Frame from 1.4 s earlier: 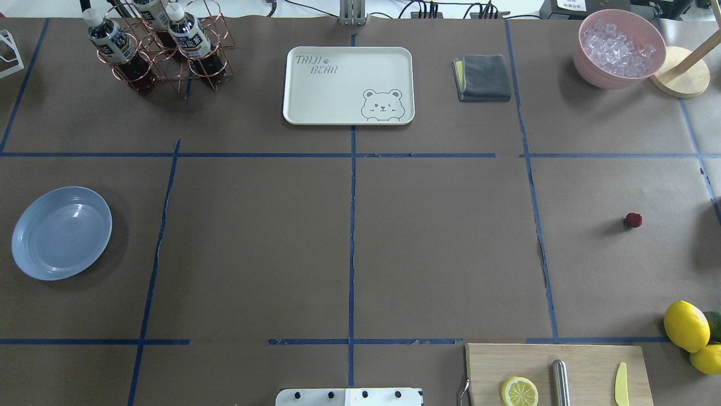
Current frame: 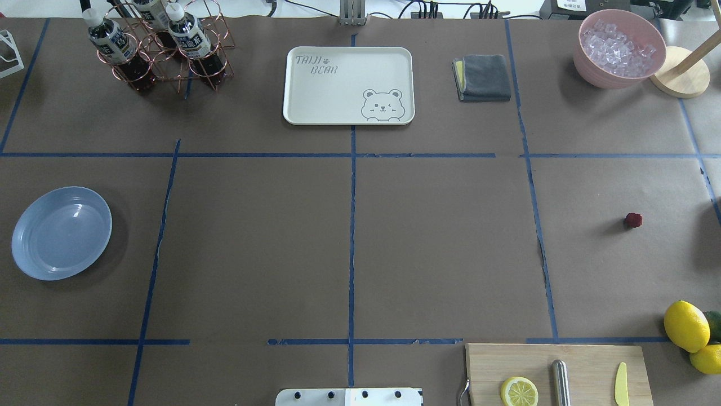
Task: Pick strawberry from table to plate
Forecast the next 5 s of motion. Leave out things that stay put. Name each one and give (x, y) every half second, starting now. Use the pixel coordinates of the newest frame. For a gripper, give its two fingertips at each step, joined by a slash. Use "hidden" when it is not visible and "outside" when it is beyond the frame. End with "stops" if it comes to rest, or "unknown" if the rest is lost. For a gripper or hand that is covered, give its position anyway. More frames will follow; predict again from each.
blue plate: (62, 233) (62, 233) (62, 233) (62, 233) (80, 229) (151, 209) (259, 215) (354, 238) (359, 243) stops
robot's left gripper: outside outside outside/(28, 224) (14, 228)/(41, 234) (35, 227)/(45, 229) (105, 201)/(107, 201) (252, 220)/(254, 220) (311, 246)/(313, 246) (313, 249)/(318, 248) (302, 244)/(323, 239) (291, 239)/(314, 232)
robot's right gripper: outside outside outside outside outside (720, 201)/outside outside outside outside (698, 210)/outside (641, 211)/(682, 207)

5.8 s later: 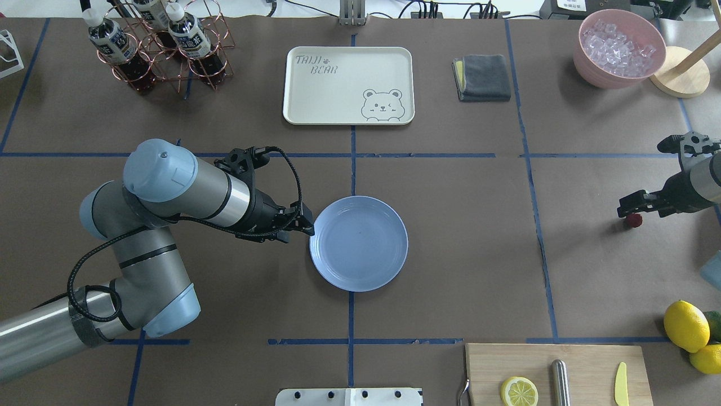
red strawberry: (633, 221) (633, 221) (633, 221) (524, 195) (428, 215) (370, 233) (362, 241) stops
robot's left gripper: (290, 238)/(313, 232) (290, 238)/(313, 231) (289, 238)/(313, 231) (269, 214)/(293, 206) (164, 166)/(186, 159) (94, 155)/(117, 151) (89, 156)/(113, 152) (89, 157)/(114, 152) (89, 158)/(114, 153) (54, 169)/(80, 171) outside
robot's right gripper: (622, 215)/(661, 215) (620, 220)/(655, 219) (620, 225)/(633, 225) (539, 198)/(553, 202) (409, 213)/(422, 219) (357, 234)/(370, 240) (353, 241)/(367, 247) (354, 246)/(368, 252) (342, 238)/(378, 254) (381, 207)/(421, 228) (547, 187)/(591, 200)

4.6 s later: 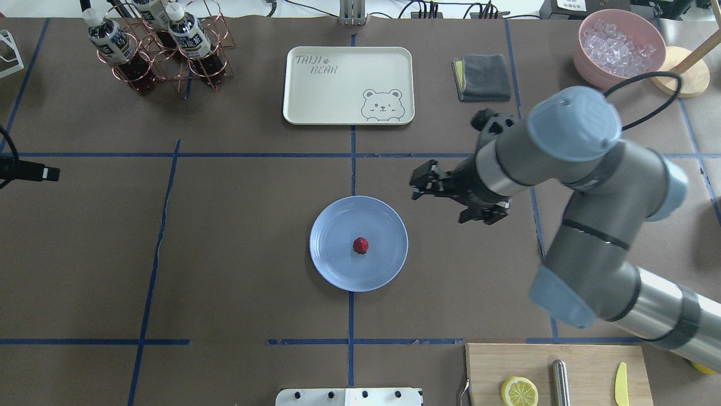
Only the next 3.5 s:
robot's left gripper: (35, 170)/(61, 174) outside outside outside stops
robot's right gripper: (410, 200)/(452, 221) (589, 183)/(633, 193) outside outside outside outside outside outside

